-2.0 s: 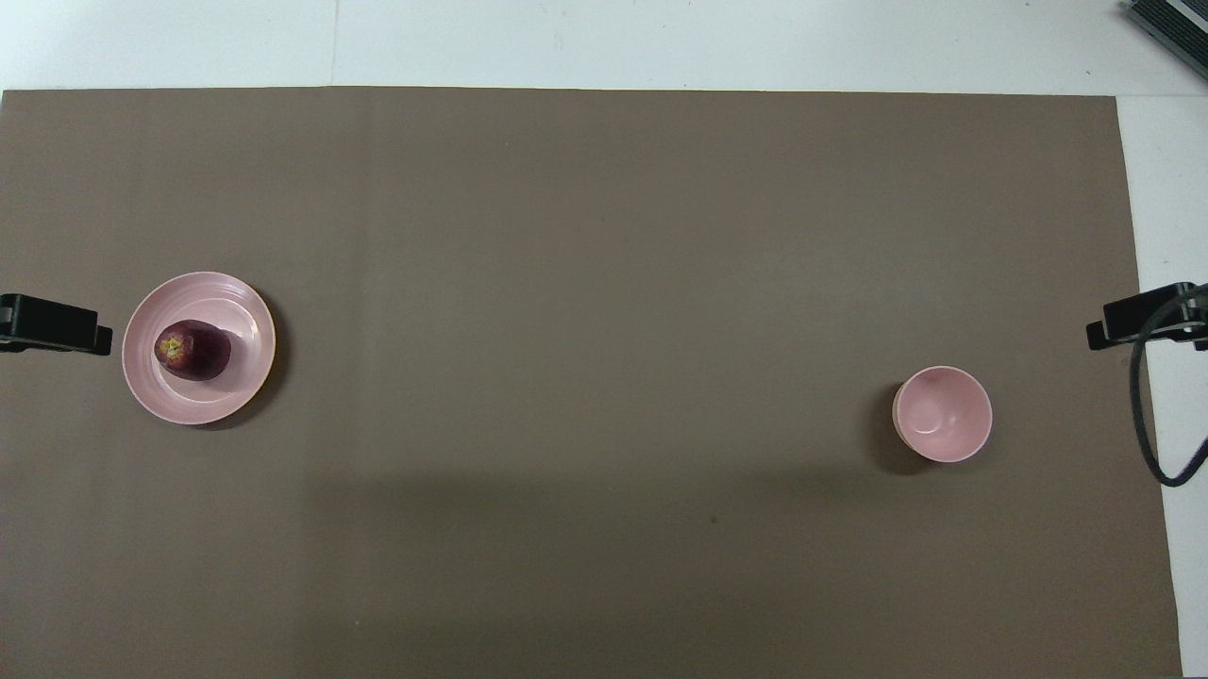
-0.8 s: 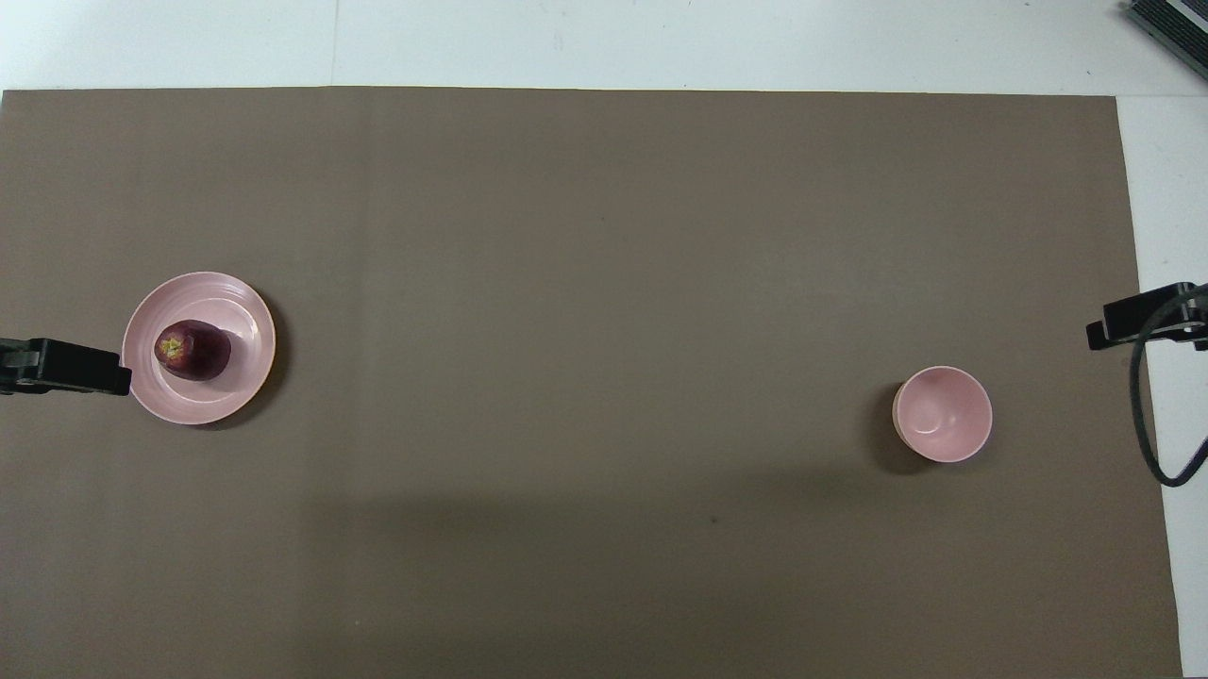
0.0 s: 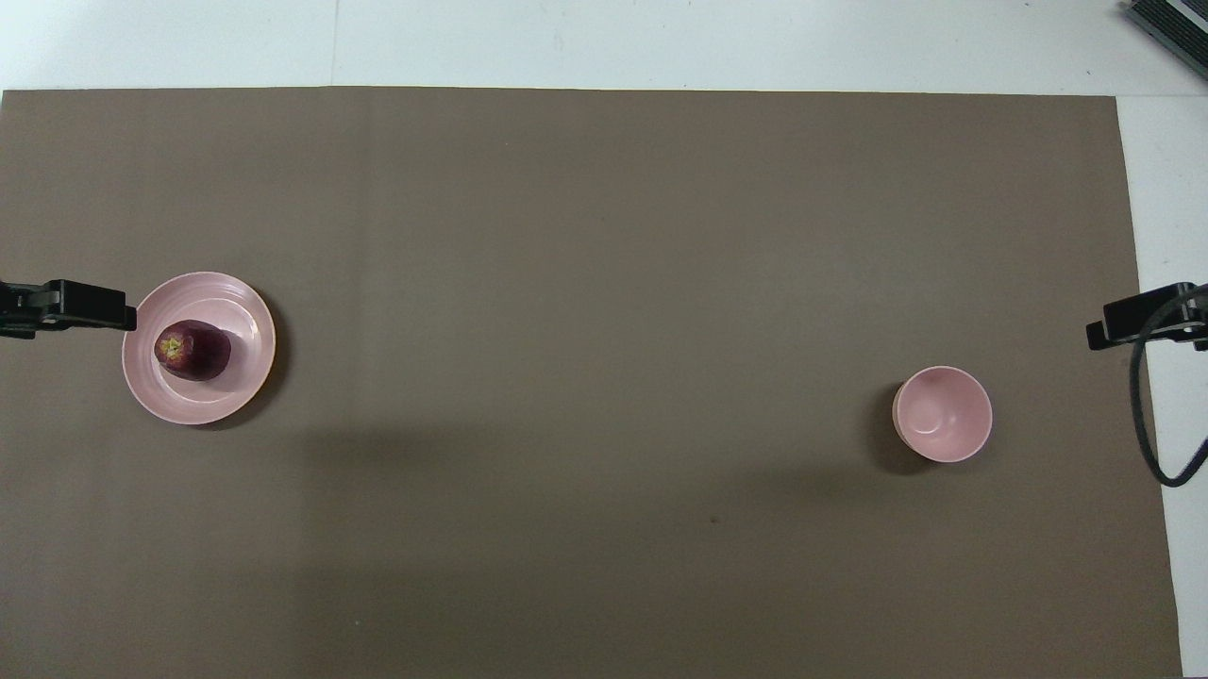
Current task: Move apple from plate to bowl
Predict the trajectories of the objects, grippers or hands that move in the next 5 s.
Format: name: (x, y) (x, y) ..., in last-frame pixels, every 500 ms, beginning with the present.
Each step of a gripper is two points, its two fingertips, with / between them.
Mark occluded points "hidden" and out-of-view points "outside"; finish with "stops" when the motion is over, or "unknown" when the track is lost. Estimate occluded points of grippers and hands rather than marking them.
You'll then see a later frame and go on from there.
dark red apple: (193, 349) (193, 349) (193, 349) (193, 349) (193, 349) (188, 343) (226, 304) (395, 310) (519, 329) (594, 356) (615, 358)
robot's left gripper: (123, 316)/(27, 325) (161, 319)/(82, 332) (199, 335)/(129, 349) (212, 344)/(144, 357) (221, 354)/(157, 366) (216, 349)/(167, 358) (259, 309)/(208, 318) (421, 313)/(372, 328) (566, 324)/(522, 346) (620, 357)/(576, 377) (646, 347)/(602, 369)
robot's right gripper: (1194, 339)/(1096, 337) (1194, 339)/(1096, 337) (1194, 339)/(1096, 337) (1194, 339)/(1096, 337) (1194, 339)/(1096, 337) (1194, 339)/(1096, 337) (1194, 341)/(1096, 339) (1186, 365)/(1088, 357) (982, 398)/(912, 352) (815, 384)/(776, 315) (747, 374)/(726, 300)

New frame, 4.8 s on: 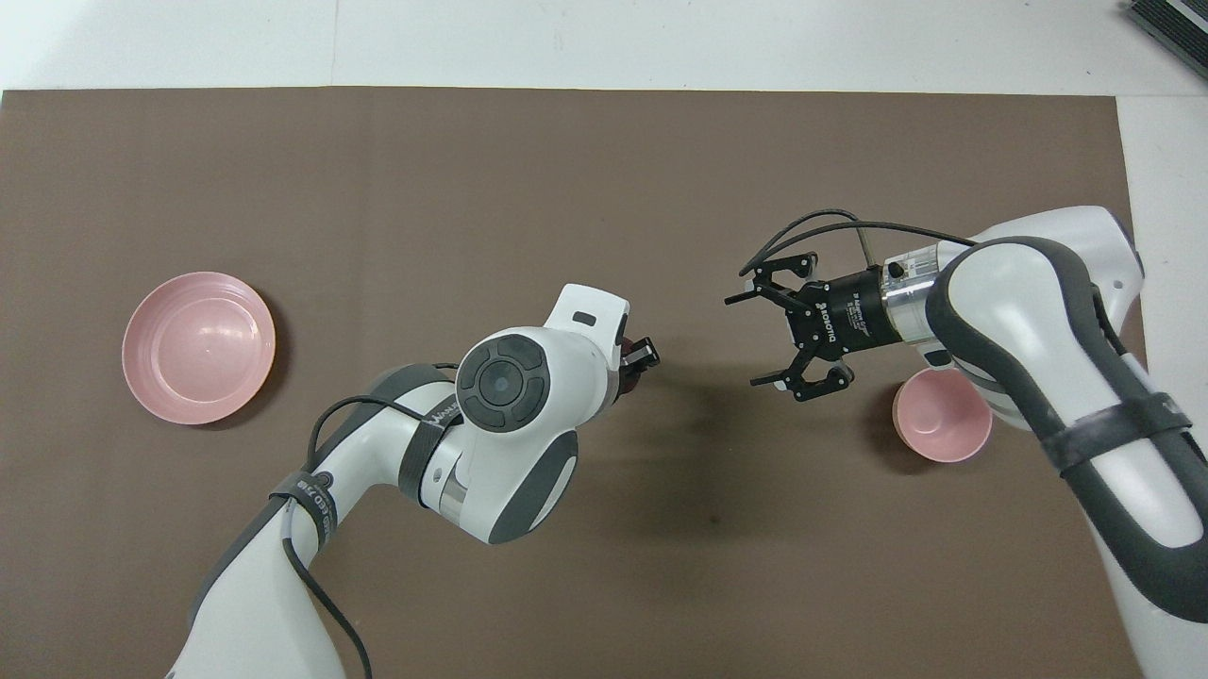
dark red apple: (608, 366) (625, 349) (638, 345) (651, 341) (652, 342) (653, 343) (654, 345) (672, 349) (753, 352) (869, 352) (948, 383)
robot's left gripper: (638, 364)/(597, 386) (653, 349)/(602, 365) (684, 351)/(629, 359) (682, 358)/(629, 362) (682, 356)/(630, 360) (685, 359)/(633, 363) (684, 360)/(632, 363) (700, 373)/(622, 375) (600, 374)/(520, 375) (442, 353)/(356, 353) (266, 321)/(167, 320)
robot's right gripper: (755, 376)/(731, 304) (735, 368)/(719, 292) (713, 363)/(702, 285) (697, 363)/(688, 282) (675, 382)/(660, 300) (670, 388)/(654, 306) (664, 379)/(651, 317) (671, 383)/(657, 325) (768, 368)/(742, 319) (895, 354)/(854, 323) (988, 386)/(937, 370)

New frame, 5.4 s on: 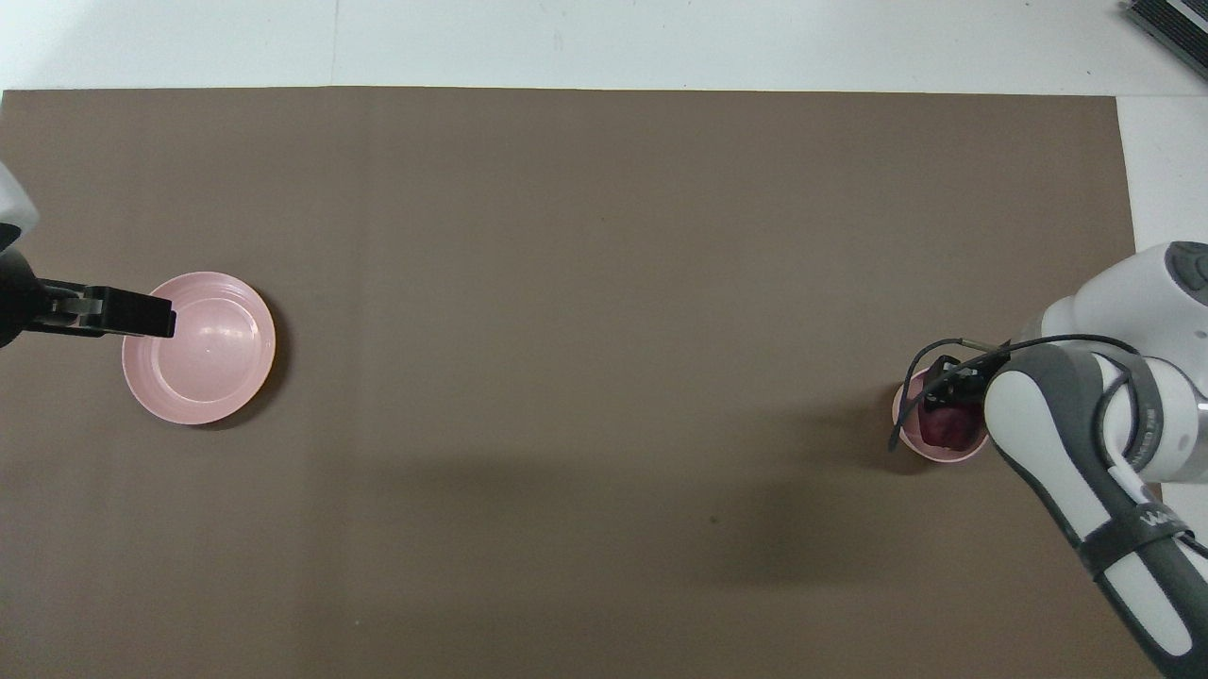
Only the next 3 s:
robot's left gripper: (163, 322)/(51, 315) (150, 323)/(35, 316) (149, 324)/(35, 317) (138, 321)/(22, 316) (132, 321)/(15, 316) (135, 316)/(23, 316) (123, 316)/(11, 317)
robot's right gripper: (975, 419)/(928, 404) (999, 402)/(928, 382) (1093, 344)/(1013, 329) (1131, 328)/(1034, 321) (1149, 326)/(1047, 320) (1158, 326)/(1056, 318) (1159, 326)/(1057, 318)

